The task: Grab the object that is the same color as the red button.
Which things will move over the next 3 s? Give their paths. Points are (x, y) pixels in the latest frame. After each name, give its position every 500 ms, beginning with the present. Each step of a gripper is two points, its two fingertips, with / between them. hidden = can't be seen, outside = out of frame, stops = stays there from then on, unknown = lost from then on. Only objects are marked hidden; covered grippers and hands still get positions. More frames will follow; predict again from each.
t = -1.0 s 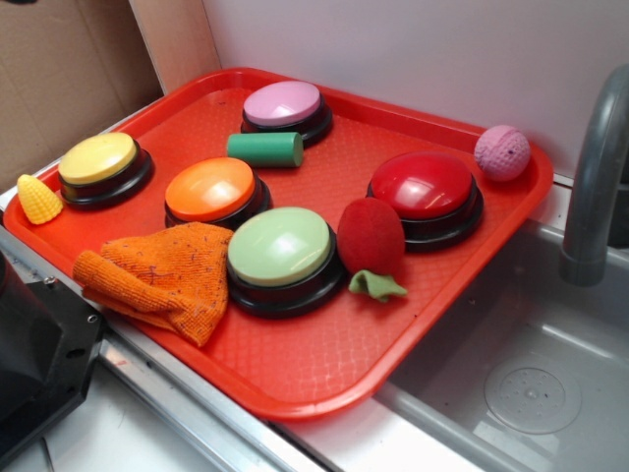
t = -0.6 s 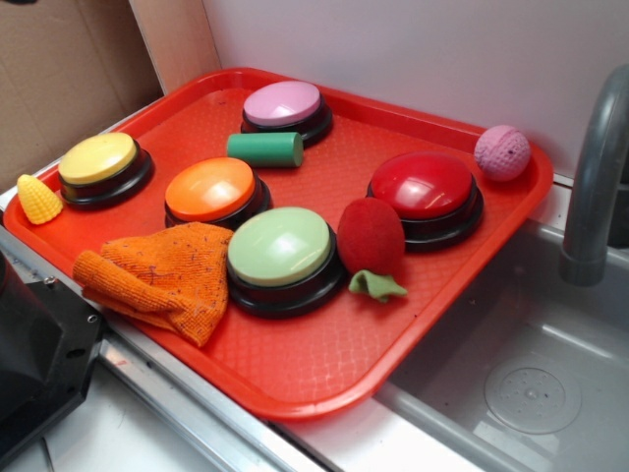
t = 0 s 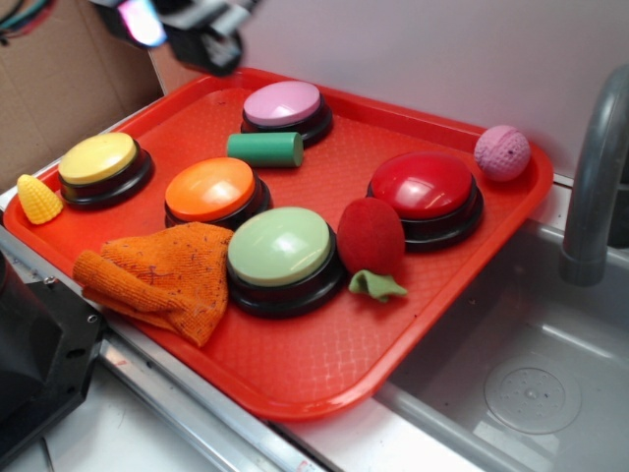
red plush strawberry: (371, 246) (372, 246) (372, 247) (372, 248) (371, 248) (314, 184) (220, 79)
robot's right gripper: (156, 53)/(215, 70) (293, 125)/(357, 151) (333, 183)/(395, 220) (350, 214)/(408, 255) (362, 226)/(415, 263) (344, 189)/(383, 214) (230, 73)/(265, 89)

